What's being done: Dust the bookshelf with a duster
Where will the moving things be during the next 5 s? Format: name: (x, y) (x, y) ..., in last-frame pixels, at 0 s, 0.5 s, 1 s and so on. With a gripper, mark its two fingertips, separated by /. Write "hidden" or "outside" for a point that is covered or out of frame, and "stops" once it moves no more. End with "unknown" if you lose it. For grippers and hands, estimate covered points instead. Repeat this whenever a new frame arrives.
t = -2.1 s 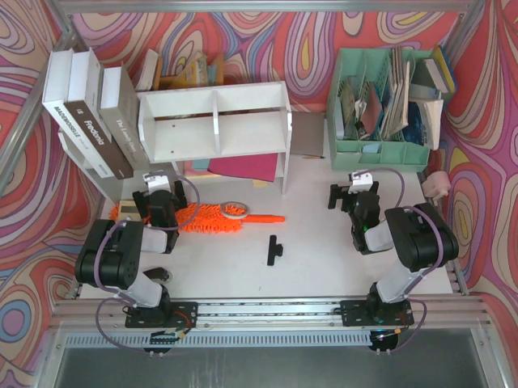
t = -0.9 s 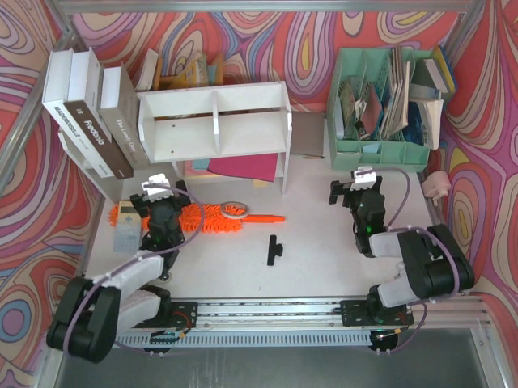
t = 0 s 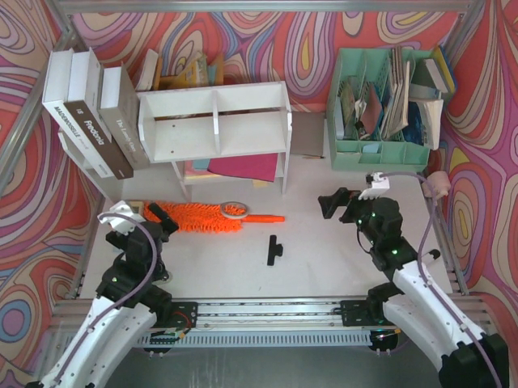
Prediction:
robot's left gripper: (140, 230)/(165, 213) (146, 239)/(170, 221) (148, 241)/(172, 225) (150, 242)/(175, 227) stops
robot's right gripper: (319, 197)/(343, 197) (272, 230)/(291, 215) (235, 231)/(248, 216) (228, 223)/(238, 211) (226, 220)/(233, 211) (229, 219)/(233, 213) (231, 216)/(233, 213) (242, 217)/(244, 215) (244, 237)/(246, 234) (243, 261)/(245, 258) (242, 264)/(244, 261)

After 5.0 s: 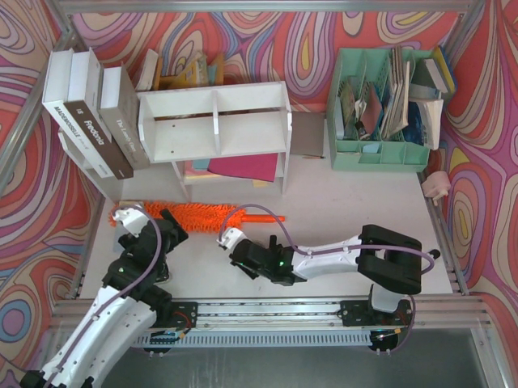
robot's left gripper: (153, 242)/(179, 226) (141, 241)/(166, 222) (128, 248)/(152, 227) (134, 222)/(164, 212) (123, 221)/(155, 220) (130, 226)/(160, 226) (116, 231)/(146, 229) (125, 233)/(154, 236) (116, 228)/(145, 229) (119, 227)/(147, 228) (117, 223)/(145, 223)
robot's right gripper: (242, 264)/(244, 261) (233, 269)/(247, 252) (232, 263)/(250, 245) (237, 258)/(257, 239) (242, 256)/(262, 236) (249, 255)/(270, 235) stops

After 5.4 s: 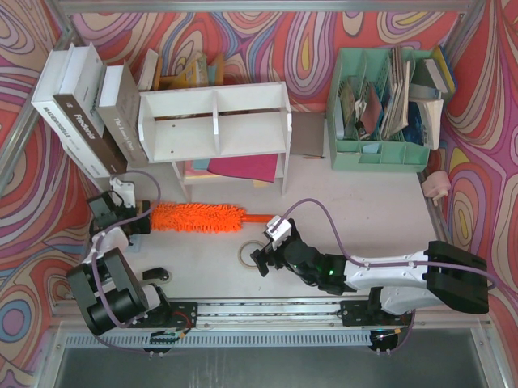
blue and yellow calculator: (128, 226) (130, 226) (131, 226) (138, 226) (142, 228) (152, 230) (170, 233) (189, 238) (200, 248) (203, 254) (203, 254)
robot's left gripper: (120, 223)/(147, 223) (122, 226)/(147, 225) (121, 225)/(143, 224) (129, 223)/(151, 224) (131, 224)/(154, 226) (142, 223)/(164, 227) (165, 221)/(185, 231) (188, 223)/(203, 240) (201, 236)/(211, 255) (202, 239)/(212, 262) (203, 215)/(218, 240)
robot's right gripper: (252, 254)/(273, 234) (252, 253)/(273, 234) (252, 253)/(273, 234) (251, 253)/(272, 234) (251, 253)/(272, 233) (252, 252)/(273, 233) (252, 252)/(273, 233) (255, 245)/(278, 228) (262, 236)/(287, 223) stops

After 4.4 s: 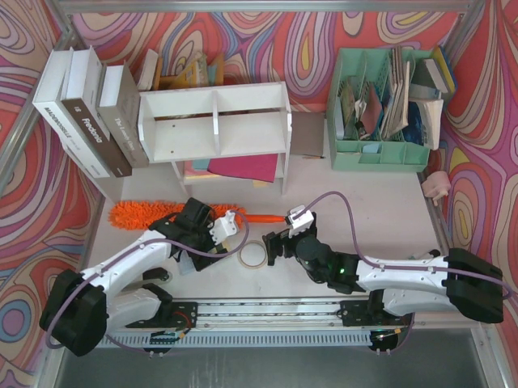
robot's left gripper: (203, 240)/(212, 262) (201, 220)/(215, 245) (220, 210)/(244, 230) (198, 217)/(231, 222) (157, 227)/(189, 218) (152, 240)/(181, 226) (157, 245)/(182, 228) (154, 249)/(179, 231) (154, 250)/(175, 229) (152, 251)/(170, 227) (157, 250)/(167, 224)
robot's right gripper: (264, 236)/(290, 223) (264, 237)/(289, 223) (264, 243)/(287, 225) (261, 244)/(282, 224) (250, 241)/(264, 218) (236, 225)/(246, 206) (225, 227)/(233, 207) (223, 226)/(229, 209) (225, 221)/(228, 211) (226, 218)/(228, 211) (229, 224)/(230, 218)

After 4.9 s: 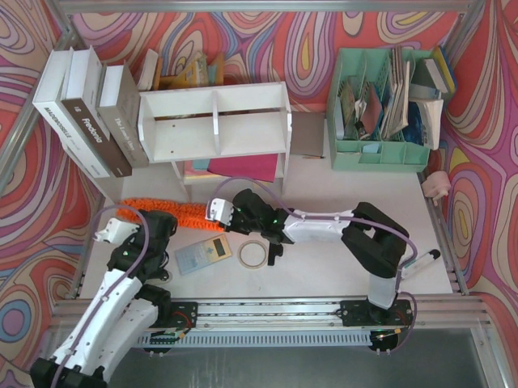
orange fluffy duster: (196, 216) (193, 225) (189, 228) (183, 229) (177, 231) (171, 234) (165, 238) (160, 236) (161, 235) (165, 235) (166, 234)
robot's left gripper: (155, 250)/(166, 224) (166, 236)/(173, 214) (171, 234)/(176, 214) (173, 220)/(174, 216) (162, 224)/(162, 224) (154, 220)/(154, 219) (146, 229)/(146, 227) (138, 226)/(138, 223) (141, 227)/(141, 223) (147, 226)/(147, 223) (148, 227)/(148, 223)
robot's right gripper: (228, 223)/(230, 217) (230, 232)/(231, 226) (228, 235)/(229, 229) (226, 237)/(228, 231) (220, 239)/(222, 234) (221, 239)/(224, 227) (238, 248)/(242, 227) (247, 262)/(251, 241) (244, 265)/(248, 245) (239, 260)/(242, 248) (239, 257)/(241, 250)

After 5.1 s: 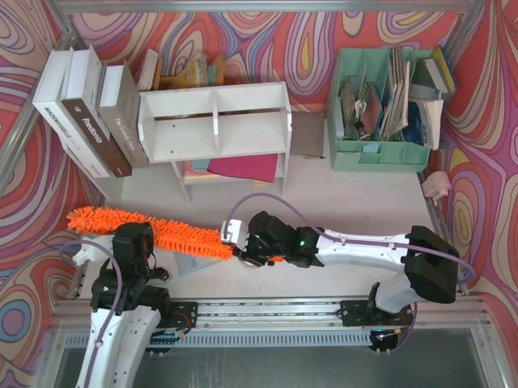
orange fluffy duster: (166, 234) (170, 226) (182, 219) (191, 220) (179, 217) (169, 203) (164, 196) (160, 191) (154, 181) (148, 170) (152, 181)
robot's left gripper: (148, 227)/(148, 223) (142, 240)/(143, 213) (85, 255)/(90, 224) (59, 255)/(78, 222) (50, 271)/(72, 237) (43, 276)/(67, 241) (48, 274)/(72, 240) (51, 274)/(76, 241) (52, 273)/(76, 240) (56, 271)/(81, 239) (58, 271)/(83, 239)
robot's right gripper: (239, 257)/(241, 249) (243, 253)/(245, 245) (258, 252)/(261, 244) (260, 265)/(263, 258) (253, 261)/(256, 253) (247, 244)/(250, 236) (243, 242)/(246, 235) (240, 222)/(243, 215) (235, 213)/(238, 205) (239, 219)/(242, 212) (232, 217)/(236, 209)

